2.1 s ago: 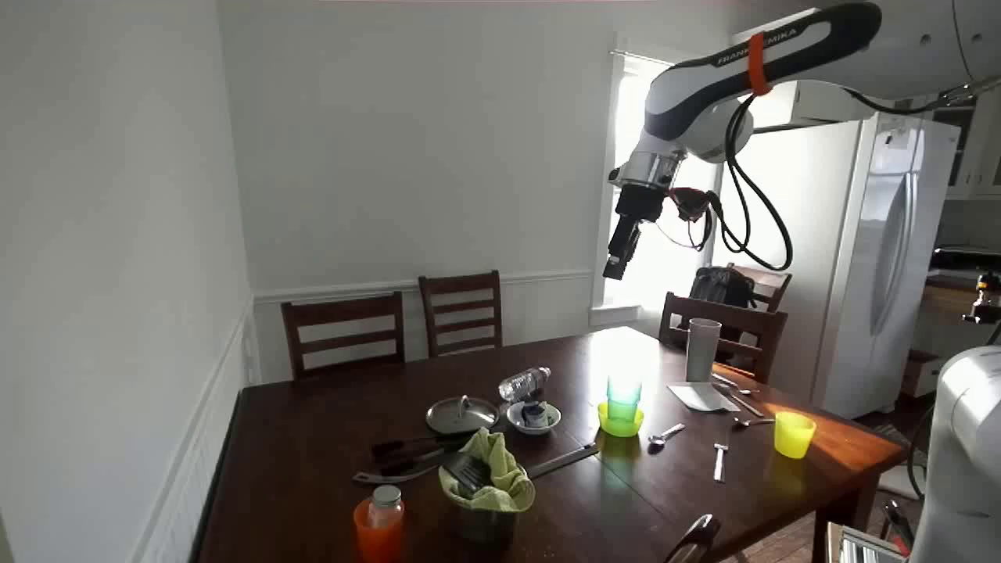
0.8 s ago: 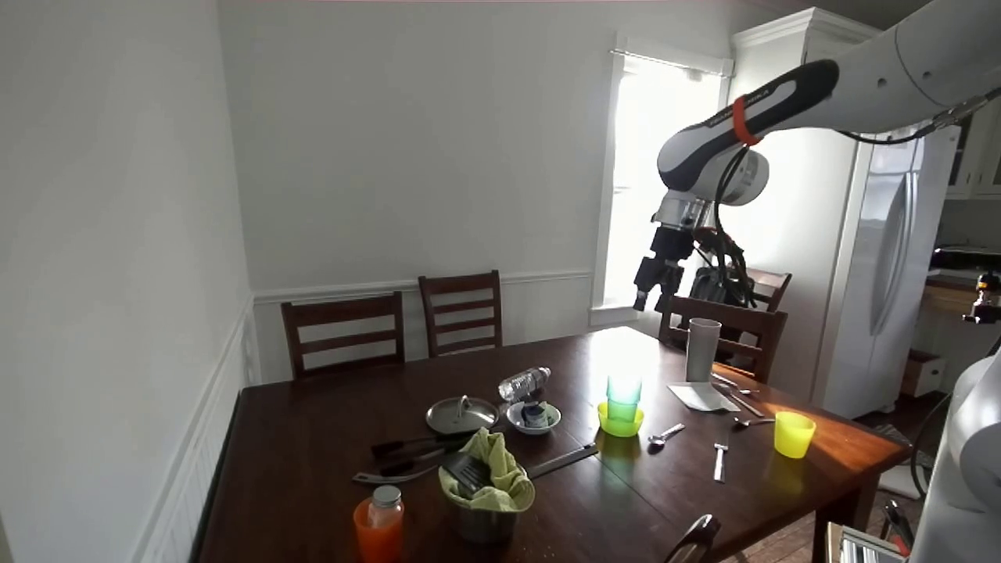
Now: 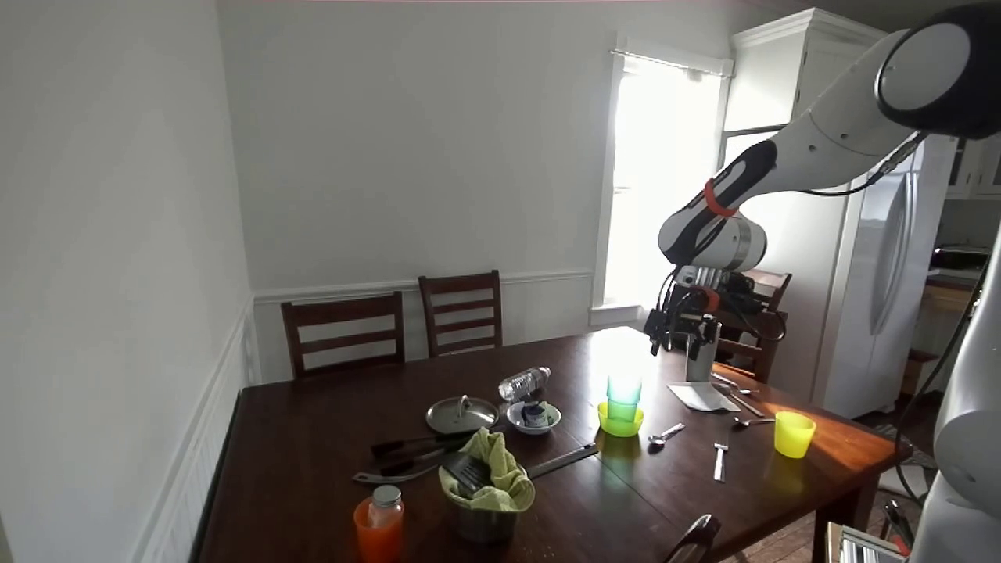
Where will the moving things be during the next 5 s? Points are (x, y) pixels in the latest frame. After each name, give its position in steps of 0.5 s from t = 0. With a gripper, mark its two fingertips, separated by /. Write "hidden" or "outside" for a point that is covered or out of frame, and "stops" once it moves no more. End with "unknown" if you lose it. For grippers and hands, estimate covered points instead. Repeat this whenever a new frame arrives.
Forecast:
gripper: (692, 358)/(655, 354) (696, 369)/(658, 364) (697, 374)/(657, 368) (715, 403)/(674, 396) (730, 417)/(687, 410) (730, 418)/(687, 411) (726, 422)/(684, 413) (720, 428)/(681, 416) (710, 433)/(673, 421) (702, 437)/(667, 425) (700, 439)/(666, 427)

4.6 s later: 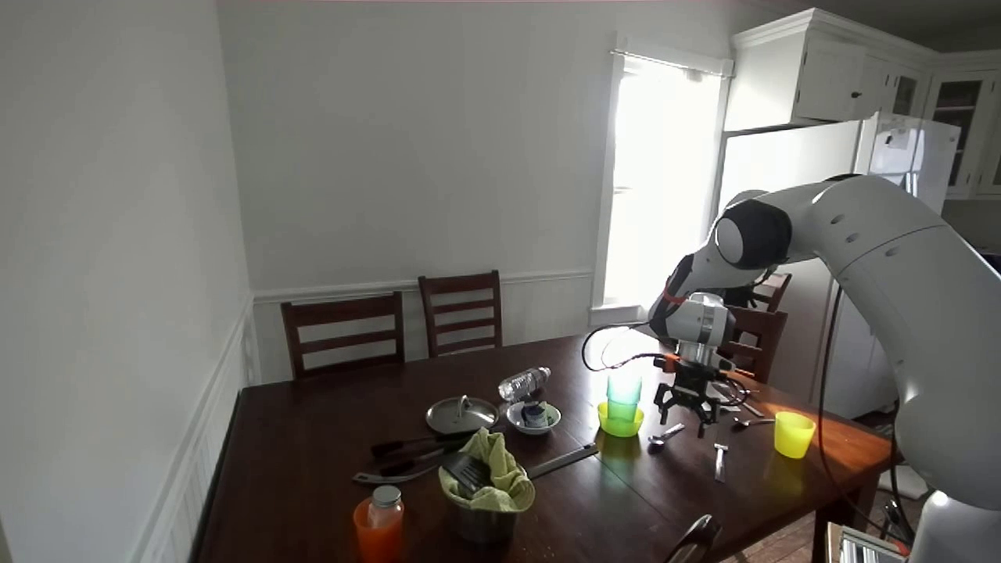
metal spoon: (666, 435) (666, 435) (666, 435) (668, 436) (670, 437) (671, 438) (671, 438) (669, 437) (666, 434) (671, 427) (674, 406)
gripper: (701, 438)/(666, 426) (700, 439)/(666, 427) (700, 442)/(667, 430) (705, 443)/(670, 433) (715, 443)/(679, 435) (709, 440)/(674, 431) (696, 441)/(663, 429) (681, 440)/(659, 431) (671, 435)/(666, 433) (677, 430)/(673, 428) (690, 410)/(686, 409)

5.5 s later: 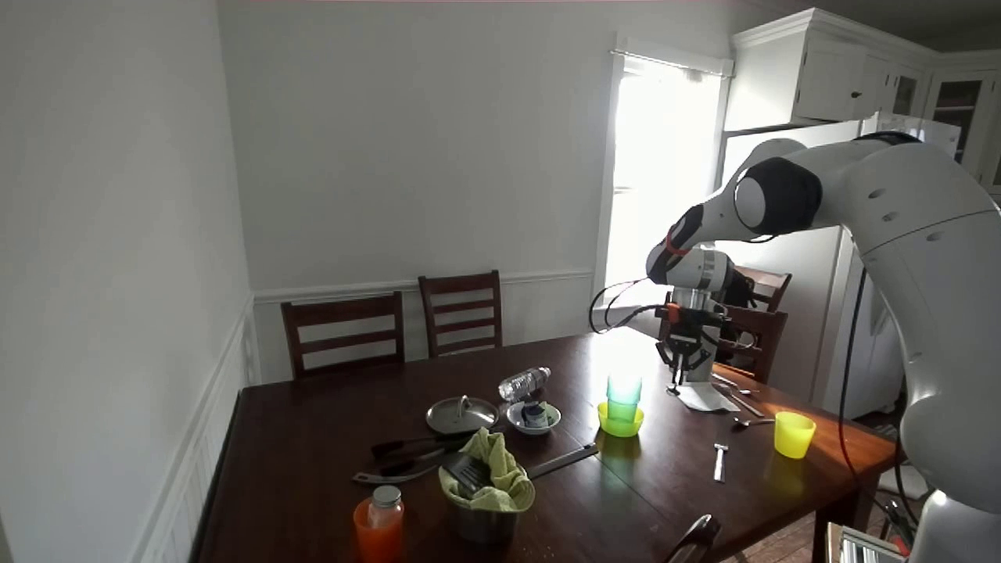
metal spoon: (677, 386) (670, 384) (660, 380) (647, 374) (635, 371) (624, 372) stops
gripper: (681, 384)/(677, 383) (671, 379)/(667, 378) (668, 377)/(664, 376) (654, 367)/(651, 366) (639, 367)/(636, 366) (628, 370)/(625, 369) stops

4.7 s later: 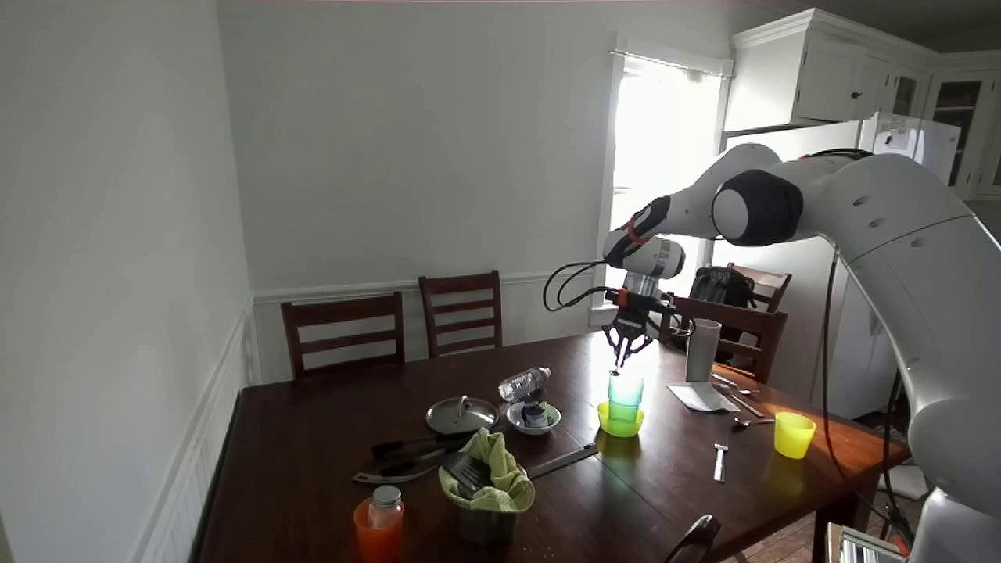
metal spoon: (619, 368) (620, 369) (621, 371) (621, 376) (621, 377) (611, 388) (603, 430) (606, 447) stops
gripper: (622, 367)/(619, 366) (622, 369)/(619, 368) (625, 371)/(621, 370) (626, 376)/(622, 375) (627, 376)/(621, 375) (637, 378)/(614, 372) (628, 378)/(622, 376) (629, 375)/(617, 372) (624, 373)/(595, 366) (626, 378)/(591, 371) (622, 408)/(589, 398)

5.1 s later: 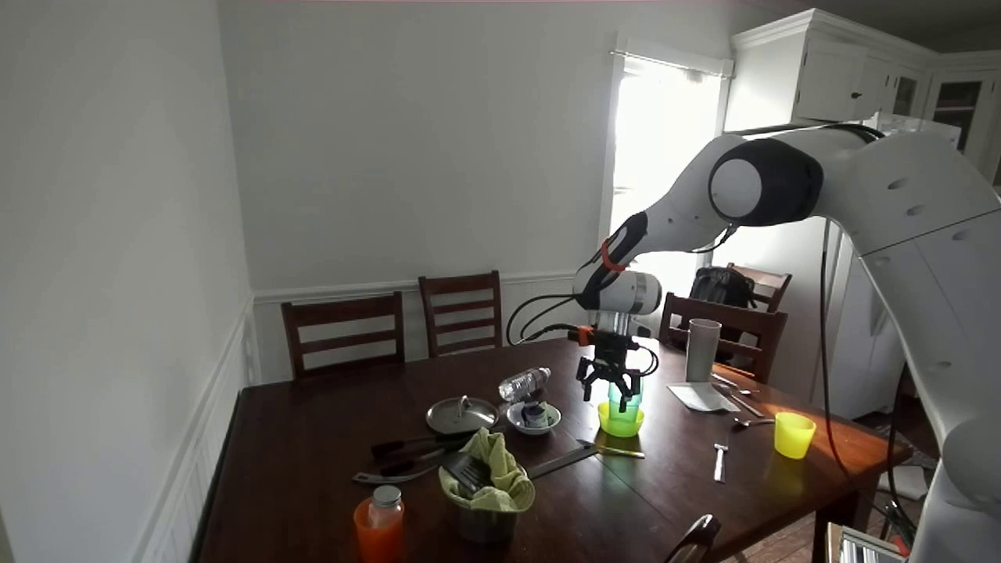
metal spoon: (608, 449) (608, 449) (608, 449) (608, 449) (610, 451) (612, 452) (609, 438) (608, 418) (610, 385) (618, 366) (631, 364)
gripper: (622, 411)/(589, 401) (621, 432)/(592, 417) (626, 442)/(598, 425) (627, 454)/(603, 440) (620, 456)/(606, 448) (614, 453)/(611, 452) (611, 445)/(608, 443) (609, 421)/(606, 420) (612, 386)/(609, 385) (619, 365)/(616, 364) (638, 362)/(635, 361)

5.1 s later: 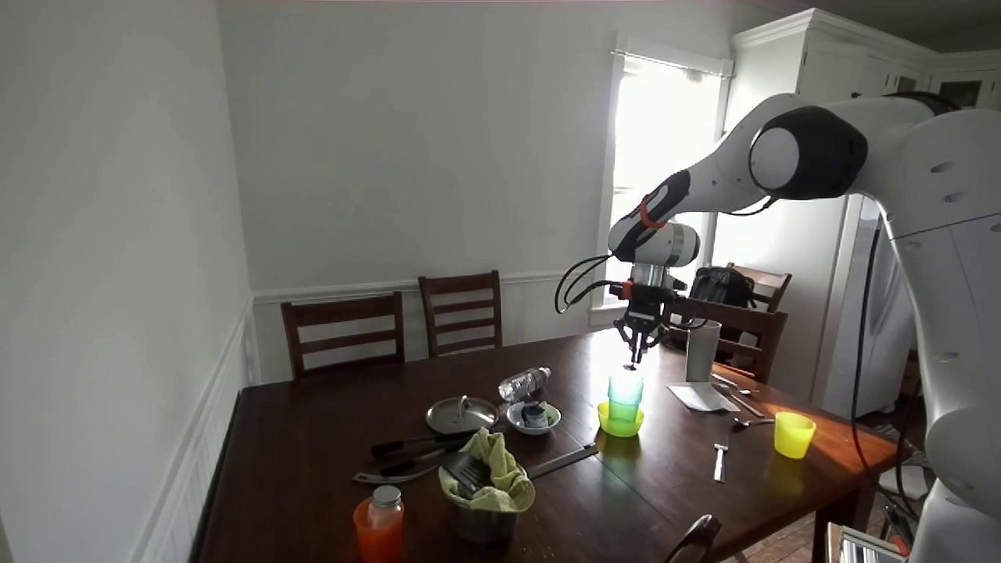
gripper: (639, 363)/(636, 362) (639, 365)/(635, 364) (638, 372)/(635, 371) (629, 371)/(625, 370) (622, 374)/(619, 374) (623, 375)/(620, 375) (625, 375)/(622, 375) (633, 377)/(616, 373) (642, 371)/(609, 364) (663, 359)/(627, 353) (710, 367)/(669, 363)

